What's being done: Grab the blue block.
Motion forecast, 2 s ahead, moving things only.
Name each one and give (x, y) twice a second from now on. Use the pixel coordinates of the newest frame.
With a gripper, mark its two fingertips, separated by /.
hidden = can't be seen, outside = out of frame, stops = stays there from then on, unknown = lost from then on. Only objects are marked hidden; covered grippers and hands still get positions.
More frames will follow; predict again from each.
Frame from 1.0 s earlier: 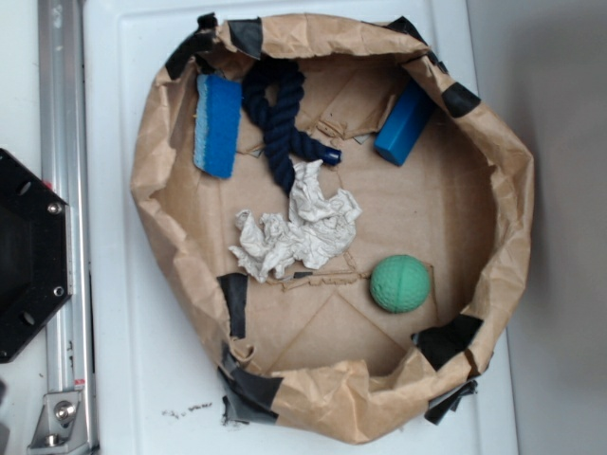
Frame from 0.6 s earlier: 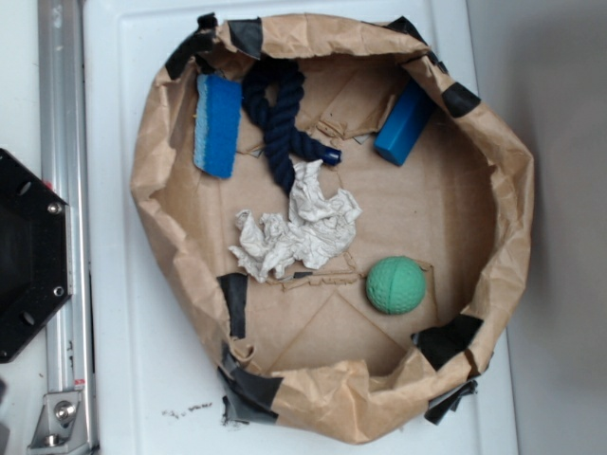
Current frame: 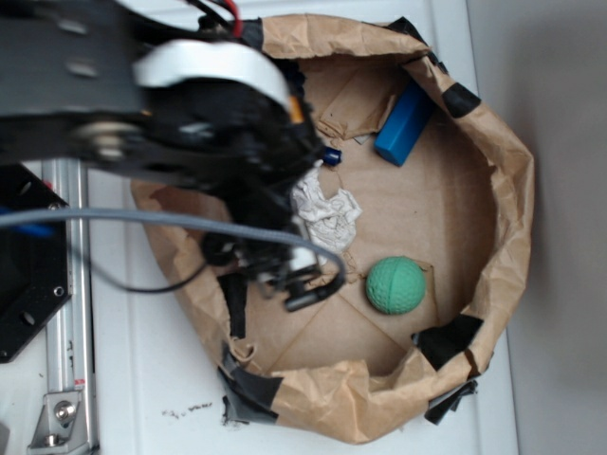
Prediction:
black robot gripper: (267, 237)/(231, 184) (335, 200)/(291, 159) (395, 155)/(355, 121) (404, 156)/(368, 126) (413, 157)/(382, 130)

